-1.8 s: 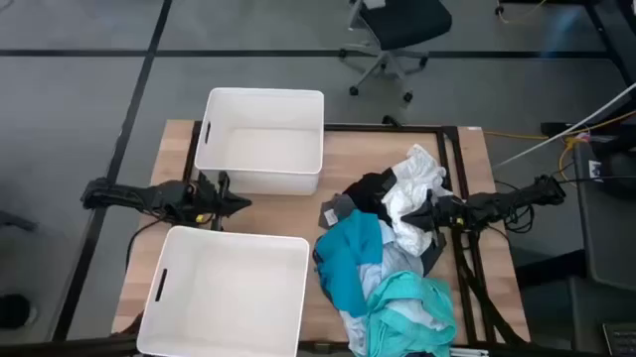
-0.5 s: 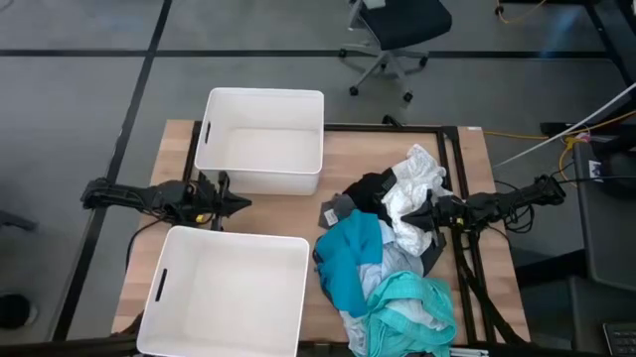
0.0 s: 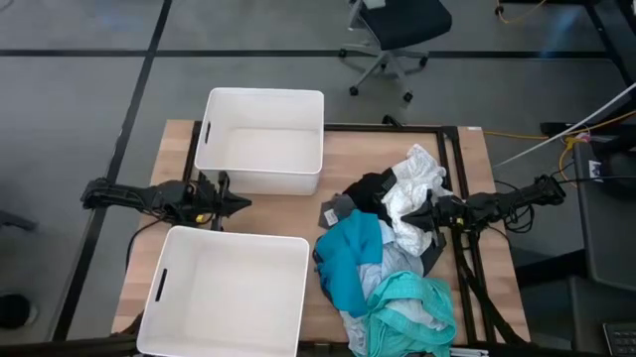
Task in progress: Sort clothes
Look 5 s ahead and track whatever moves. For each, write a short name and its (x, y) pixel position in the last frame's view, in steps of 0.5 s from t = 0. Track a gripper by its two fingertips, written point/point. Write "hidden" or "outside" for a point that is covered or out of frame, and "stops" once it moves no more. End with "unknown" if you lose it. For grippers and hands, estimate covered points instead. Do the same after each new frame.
robot's left gripper: (251, 203)/(251, 203) (251, 203)/(251, 203) (251, 203)/(251, 203) (249, 199)/(249, 199) (240, 192)/(240, 192) (239, 189)/(239, 189) (251, 187)/(251, 187) stops
robot's right gripper: (400, 220)/(400, 219) (400, 220)/(400, 219) (400, 220)/(400, 219) (406, 211)/(406, 211) (411, 195)/(411, 194) (402, 191)/(402, 190) (406, 202)/(406, 202) (403, 214)/(409, 205) (398, 222)/(411, 206) (401, 225)/(415, 210) (409, 225)/(420, 210)

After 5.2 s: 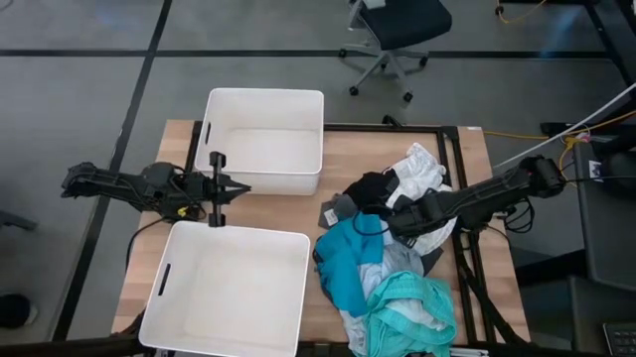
white garment: (420, 199) (418, 194) (416, 188) (394, 173) (357, 149) (328, 133) (305, 125) (309, 146) (310, 153) stops
black Puma underwear: (372, 193) (370, 193) (368, 192) (362, 194) (356, 195) stops
robot's right gripper: (411, 223)/(418, 213) (417, 210)/(419, 208) (407, 182)/(408, 180) (391, 146)/(392, 144) (363, 109)/(364, 106) (327, 61)/(329, 57) (293, 60)/(295, 57) (278, 111)/(279, 108) (287, 132)/(290, 120) (337, 165)/(339, 148) (352, 188)/(355, 175)

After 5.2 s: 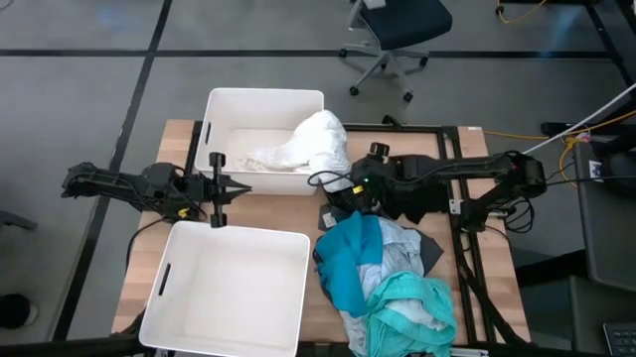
white garment: (308, 152) (307, 152) (306, 152) (305, 153) (299, 149) (300, 150) (300, 150) (300, 151) (298, 150) (298, 147) (292, 140)
robot's right gripper: (360, 177)/(363, 164) (341, 180)/(343, 167) (334, 184)/(334, 183) (320, 174)/(320, 173) (304, 130)/(304, 130) (297, 143)/(299, 134) (350, 164)/(353, 145) (339, 172)/(343, 155) (322, 168)/(326, 152) (331, 140)/(332, 138) (307, 110)/(307, 110)

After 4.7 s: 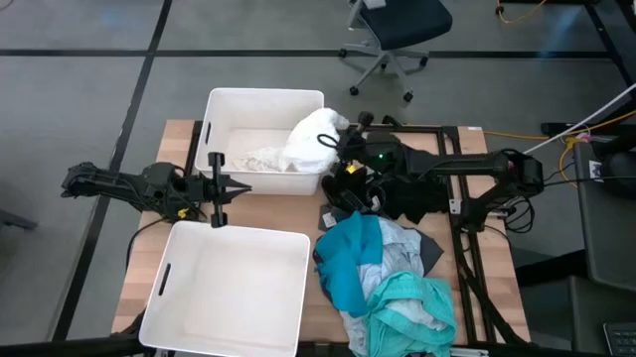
white garment: (299, 145) (287, 137) (283, 144) (285, 149) stops
black Puma underwear: (353, 192) (353, 192) (353, 192) (353, 192) (353, 192) (353, 192) (353, 192) (353, 192) (353, 192) (350, 173) (347, 153)
robot's right gripper: (329, 127)/(329, 126) (295, 99)/(296, 98) (288, 123)/(290, 118) (316, 139)/(319, 125) (348, 184)/(350, 169) (368, 195)/(371, 181) (362, 203)/(367, 186) (347, 208)/(352, 192) (349, 197)/(349, 196) (350, 167)/(350, 167) (345, 118)/(346, 117)

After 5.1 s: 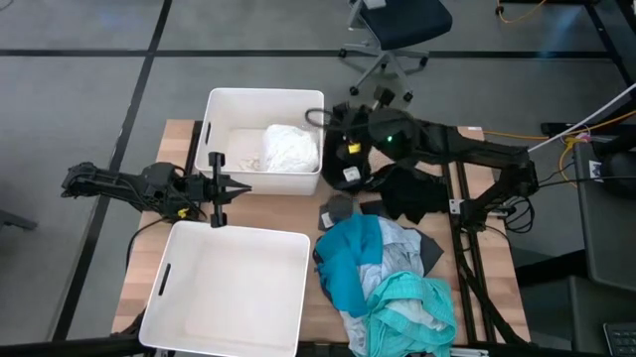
black Puma underwear: (347, 149) (326, 105) (297, 123) (295, 147) stops
robot's right gripper: (342, 106)/(343, 105) (317, 57)/(318, 56) (287, 71)/(288, 70) (292, 117)/(292, 116) (298, 131)/(299, 127) (309, 141)/(313, 125) (339, 165)/(342, 149) (306, 154)/(310, 138) (296, 154)/(300, 138) (296, 141)/(301, 125) (291, 182)/(290, 165)

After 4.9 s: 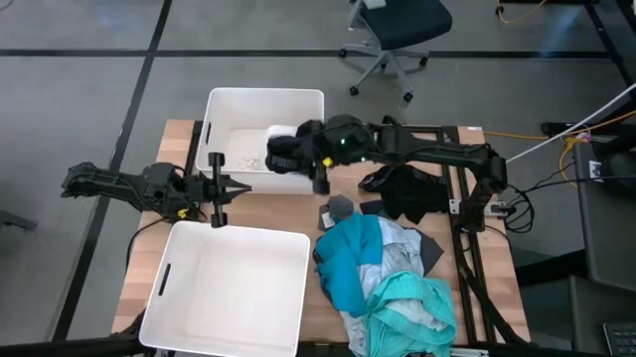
teal blue garment: (348, 258) (348, 258) (348, 258) (348, 258) (348, 258) (347, 259) (348, 255) (329, 239) (297, 241) (273, 259) (270, 261)
robot's right gripper: (292, 175)/(292, 157) (296, 148)/(301, 132) (324, 182)/(326, 163) (362, 246)/(363, 229) (344, 265)/(342, 247) (356, 267)/(355, 252) (348, 253)/(348, 250) (331, 231)/(331, 229) (301, 230)/(301, 228) (272, 259)/(271, 256) (267, 261)/(266, 256)

